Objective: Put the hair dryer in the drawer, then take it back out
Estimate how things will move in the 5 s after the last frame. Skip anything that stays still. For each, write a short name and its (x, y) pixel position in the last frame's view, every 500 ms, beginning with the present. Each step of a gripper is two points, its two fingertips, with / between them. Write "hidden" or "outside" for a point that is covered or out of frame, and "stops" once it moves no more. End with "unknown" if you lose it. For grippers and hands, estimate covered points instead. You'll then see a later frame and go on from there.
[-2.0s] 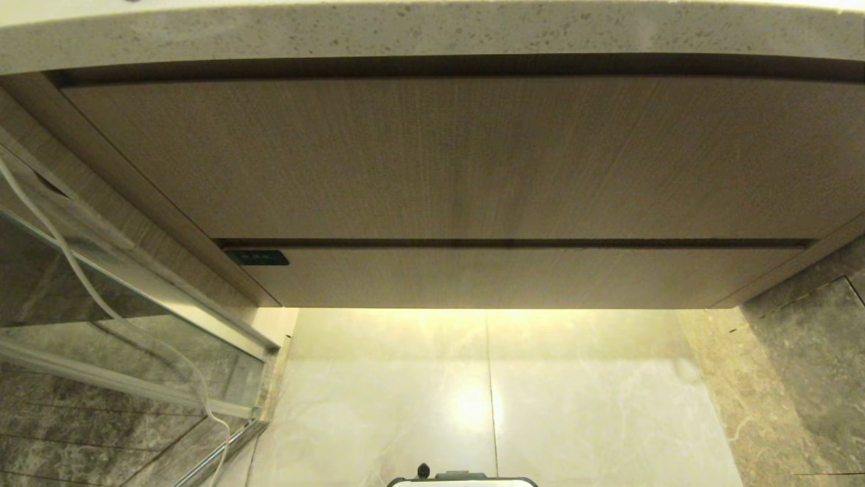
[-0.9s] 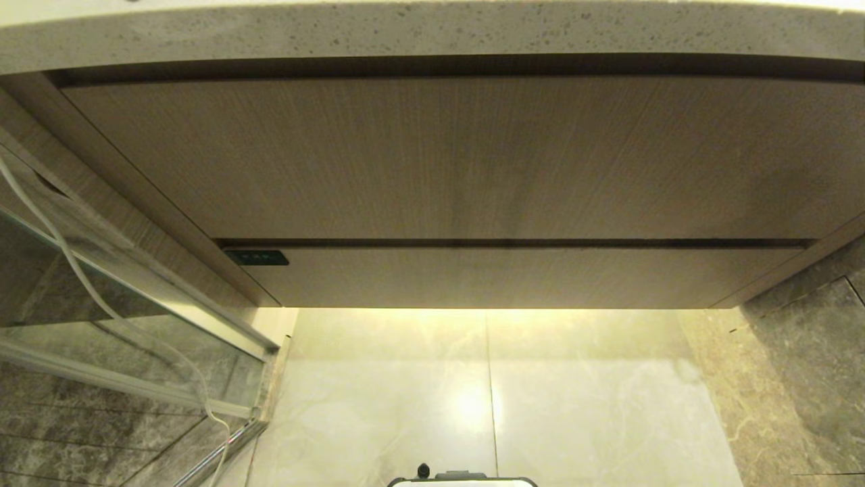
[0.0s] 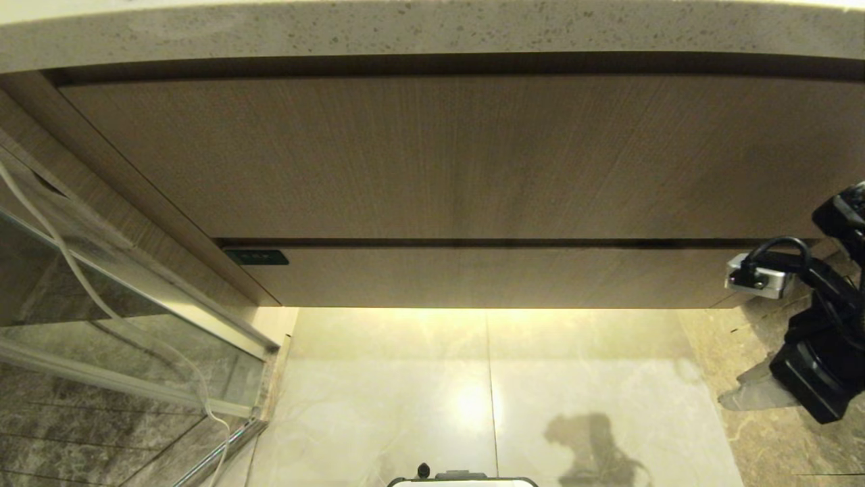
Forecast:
light wooden drawer: (507, 276) (507, 276) (507, 276) (507, 276) (507, 276) (507, 276) (507, 276) (507, 276) (507, 276) (507, 290) (507, 314)
robot's right gripper: (722, 400)/(737, 377) (645, 392)/(663, 340) (606, 357)/(619, 292) (598, 340)/(609, 274) (585, 326)/(596, 265) (577, 307)/(591, 249) (585, 311)/(599, 251) (579, 299)/(595, 241) (575, 308)/(589, 253) (596, 346)/(608, 291) (617, 375)/(625, 316)

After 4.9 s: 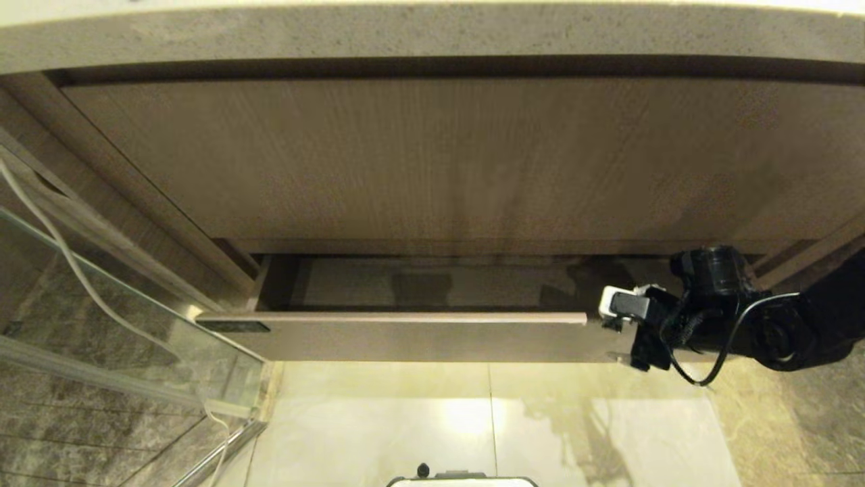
light wooden drawer: (507, 310) (509, 325) (511, 345) (514, 363) stops
robot's right gripper: (610, 365)/(620, 308) (657, 421)/(659, 352) (705, 451)/(723, 380) (733, 440)/(762, 370) (769, 435)/(794, 406) (816, 424)/(818, 424) outside outside outside stops

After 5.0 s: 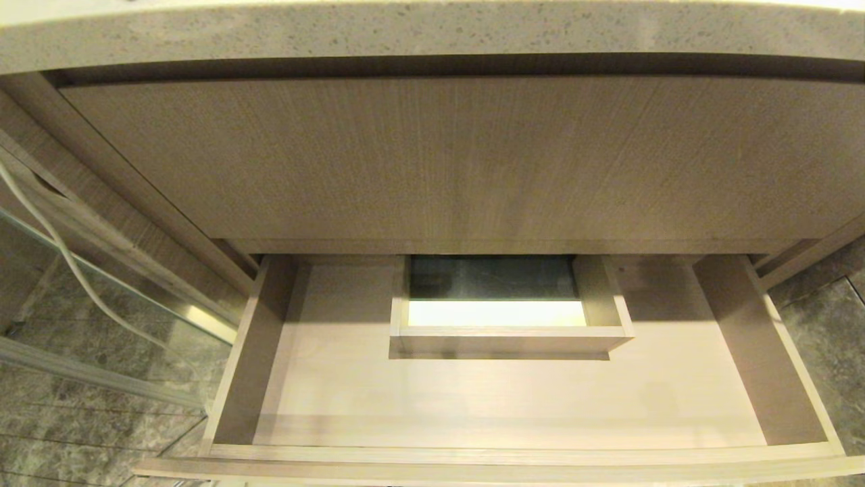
light wooden drawer: (514, 368) (512, 372) (507, 379) (503, 388) (500, 393) (498, 395) (496, 397) (496, 398) (496, 401) (497, 423) (498, 433)
white hair dryer: hidden hidden (827, 43) (810, 93) (792, 123) (775, 143) (757, 164) (753, 169) (756, 173) (780, 202) (797, 227)

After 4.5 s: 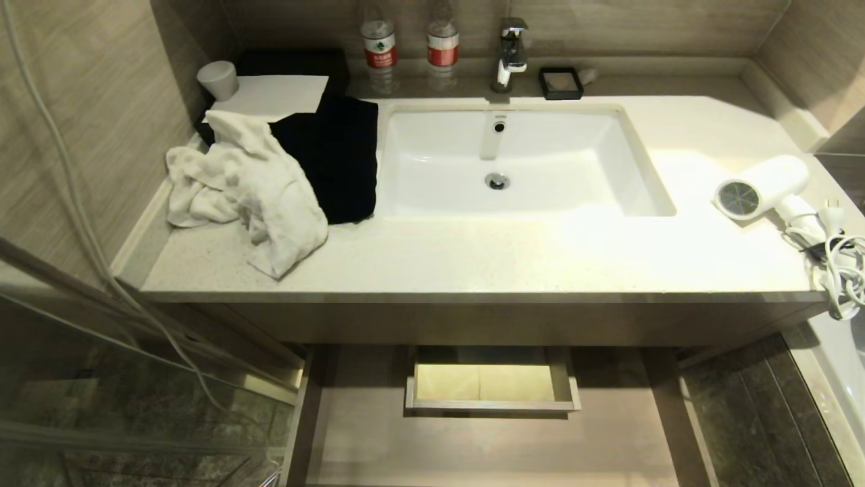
light wooden drawer: (497, 422) (498, 433) (499, 443) (500, 453) stops
white hair dryer: (778, 200) (796, 226) (813, 251) (828, 275) (828, 275) (828, 275) (828, 275) (828, 275) (828, 275) (826, 269) (821, 260)
robot's right gripper: outside outside outside outside outside outside outside outside (849, 304)/outside (838, 267)/outside (824, 264)/outside

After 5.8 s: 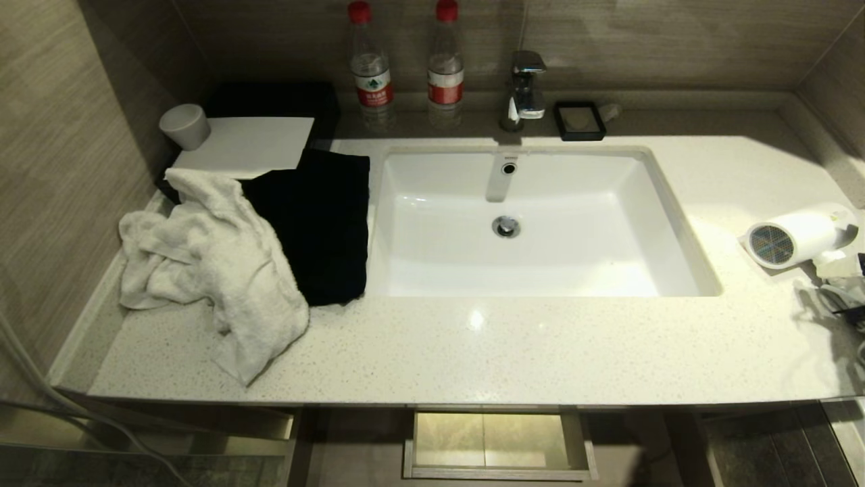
robot's right gripper: (814, 276)/outside (816, 313)/outside (817, 322)/outside (813, 325)/outside (811, 329)/outside (812, 329)/outside (813, 331)/outside (814, 332)/outside (815, 326)/outside (817, 327)/outside (831, 323)/(858, 314)

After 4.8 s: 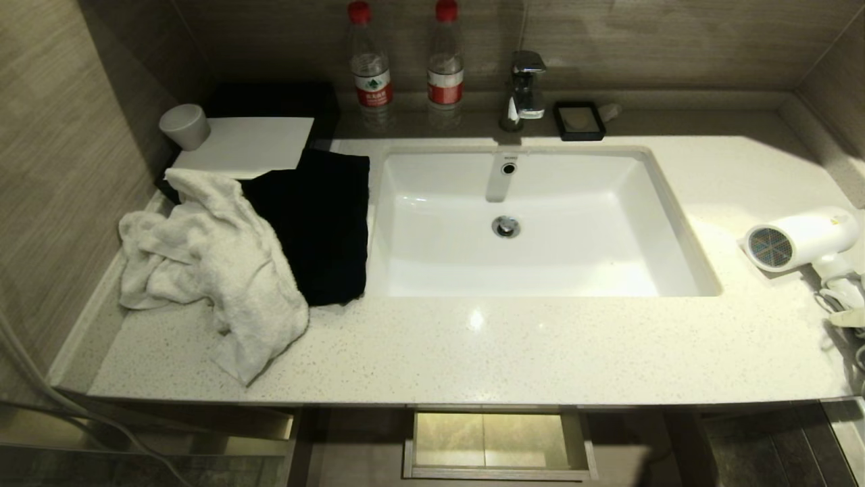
light wooden drawer: (500, 453) (500, 453) (500, 453) (500, 453) (500, 453) (500, 453) (500, 453) (500, 444) (498, 429) (497, 407) (493, 378)
robot's right gripper: (828, 324)/(862, 312) (832, 322)/(858, 313) (841, 311)/outside (852, 305)/outside (861, 292)/outside outside outside stops

